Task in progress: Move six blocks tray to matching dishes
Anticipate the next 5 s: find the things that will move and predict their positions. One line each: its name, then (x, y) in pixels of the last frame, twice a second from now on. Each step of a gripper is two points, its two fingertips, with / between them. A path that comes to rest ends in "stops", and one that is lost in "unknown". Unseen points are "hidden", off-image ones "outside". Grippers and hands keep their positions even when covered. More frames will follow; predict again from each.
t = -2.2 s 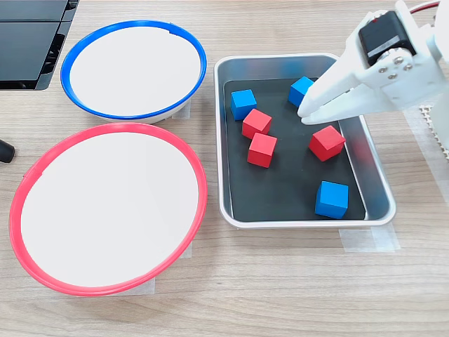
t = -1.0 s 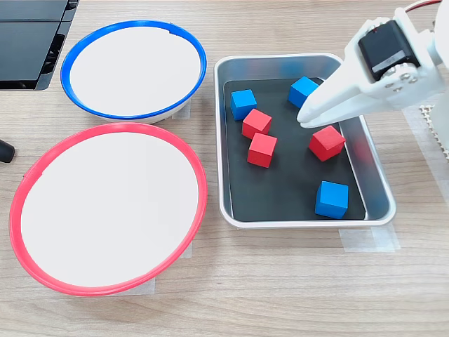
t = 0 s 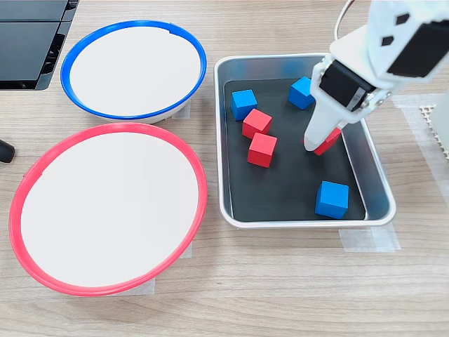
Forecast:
red block: (323, 139) (222, 178) (121, 218) (100, 225) stops
blue block: (304, 93) (304, 93) (304, 93) (297, 90) (288, 88) (151, 56) (119, 93) (119, 93) (119, 93) (118, 91) (116, 87)
blue block: (243, 105) (243, 105) (243, 105) (243, 105) (243, 105) (243, 105) (243, 105) (243, 105) (254, 91) (233, 76) (143, 93)
gripper: (325, 139)/(317, 144) (142, 179)/(128, 184) (252, 125)/(252, 126) (317, 77)/(304, 91) (292, 84)/(287, 90) (161, 56)/(150, 58) (223, 55)/(222, 56) (261, 92)/(240, 101) (257, 96)/(243, 103) (207, 45)/(197, 46) (170, 70)/(163, 71)

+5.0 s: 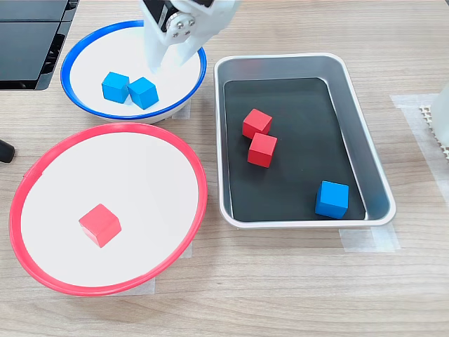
red block: (257, 124) (262, 123) (266, 123) (254, 116) (217, 99) (168, 148) (125, 236) (118, 237) stops
red block: (262, 150) (262, 150) (262, 150) (262, 150) (262, 150) (262, 150) (262, 150) (262, 150) (237, 142) (169, 157) (125, 198)
gripper: (170, 70)/(163, 71) (267, 97)/(257, 105) (255, 112)/(243, 126) (267, 114)/(256, 128) (279, 107)/(274, 114) (132, 162)/(119, 167) (198, 151)/(196, 153) (274, 128)/(262, 156) (260, 141)/(256, 149) (148, 164)/(134, 169) (199, 139)/(197, 140)

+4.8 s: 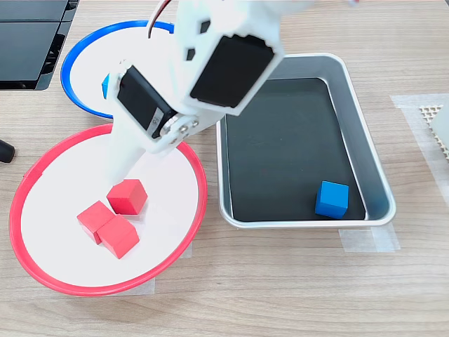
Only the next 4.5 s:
blue block: (332, 199) (332, 199) (332, 199) (332, 199) (331, 197) (158, 52) (139, 77) stops
gripper: (144, 169)/(117, 182) (319, 126)/(319, 126) (358, 172)/(356, 172) (351, 185)/(308, 178) (339, 192)/(326, 190) (166, 50)/(154, 47) (145, 14)/(144, 13) (314, 104)/(314, 104) (316, 116)/(315, 116) (316, 116)/(315, 116)

